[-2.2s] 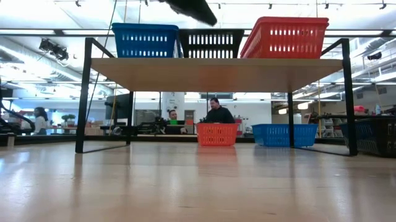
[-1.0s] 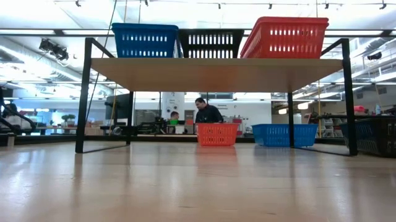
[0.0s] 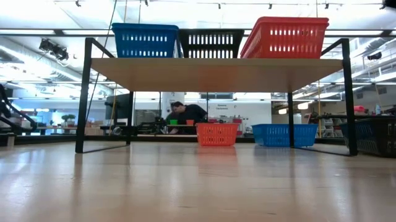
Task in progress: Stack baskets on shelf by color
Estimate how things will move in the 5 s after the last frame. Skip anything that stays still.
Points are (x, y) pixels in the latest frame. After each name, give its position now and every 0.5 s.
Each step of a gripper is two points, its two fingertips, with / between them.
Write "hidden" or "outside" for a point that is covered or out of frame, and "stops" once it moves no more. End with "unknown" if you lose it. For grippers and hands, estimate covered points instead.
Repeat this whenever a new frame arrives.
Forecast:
black plastic basket: hidden hidden hidden hidden hidden (345, 103) (259, 19) (211, 9) (207, 16) (212, 24) (212, 36)
robot's right gripper: outside outside outside outside outside outside outside outside (205, 34)/(205, 34) (211, 35)/(211, 36) (211, 34)/(212, 35)

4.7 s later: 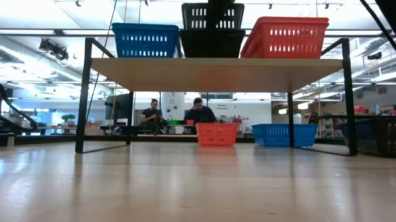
black plastic basket: (213, 26) (212, 42) stops
robot's right gripper: (210, 34)/(211, 35) (214, 33)/(214, 35) outside outside outside outside outside outside/(395, 40) (345, 15)/(345, 17) outside (289, 28)/(292, 28)

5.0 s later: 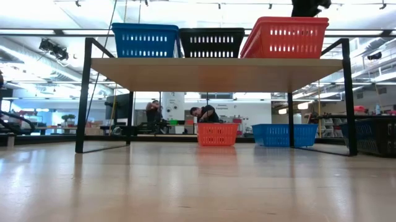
blue plastic basket: (285, 135) (285, 135) (285, 135) (285, 135) (285, 135) (286, 134) (269, 101) (239, 46) (210, 11) (188, 10) (178, 13)
robot's left gripper: outside (169, 11)/(169, 9) (162, 34)/(162, 33) (155, 38)/(154, 36) (154, 44)/(153, 43) (155, 46)/(154, 44) (155, 45)/(155, 43) (157, 42)/(156, 41) (159, 28)/(158, 26) (131, 27)/(131, 27) (118, 30)/(118, 28)
robot's right gripper: (289, 28)/(292, 28) (279, 50)/(283, 50) (280, 79)/(285, 79) (288, 97)/(297, 98) (298, 118)/(307, 116) (306, 134)/(312, 133) (285, 105)/(285, 105) (258, 33)/(258, 33) (210, 11)/(210, 11) (180, 13)/(180, 13) (175, 14)/(175, 15)

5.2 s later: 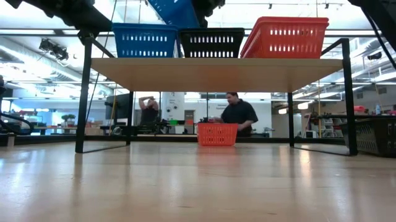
blue plastic basket: (175, 14) (155, 24) (149, 30) stops
robot's left gripper: (116, 28)/(115, 27) (112, 22)/(112, 20) (113, 22)/(112, 20) (113, 21)/(112, 20) (115, 8)/(114, 7) outside outside (143, 7)/(137, 2) outside (146, 5)/(134, 3) (147, 28)/(139, 29)
robot's right gripper: (173, 21)/(173, 22) (171, 35)/(172, 36) (170, 33)/(172, 39) outside/(190, 5) (209, 27)/(212, 35) outside outside outside outside outside outside

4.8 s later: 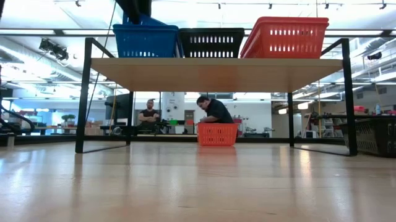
robot's left gripper: (146, 24)/(136, 25) (141, 26)/(139, 26) (134, 23)/(132, 22) outside (189, 24)/(190, 23) (179, 60)/(184, 57) (189, 79)/(194, 74) (194, 96)/(200, 93) (196, 101)/(202, 98) (202, 112)/(209, 110) (201, 123)/(208, 121)
robot's right gripper: outside outside outside outside outside outside outside outside/(262, 2) outside/(262, 1) outside/(262, 0) outside

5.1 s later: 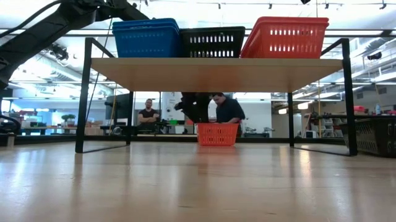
red plastic basket: (217, 134) (217, 134) (217, 134) (213, 134) (212, 134) (212, 134) (211, 134) (209, 134) (207, 133) (208, 124) hidden
robot's left gripper: (201, 124)/(207, 122) (204, 125)/(207, 124) (204, 127)/(204, 127) (197, 129)/(197, 129) (197, 113)/(198, 113) (191, 116)/(192, 114) (193, 116)/(187, 116) (196, 121)/(188, 122) (193, 130)/(187, 131) (192, 124)/(192, 124) (206, 89)/(206, 90)
robot's right gripper: outside outside outside outside/(269, 1) outside/(269, 1) outside/(269, 2) outside/(271, 4) stops

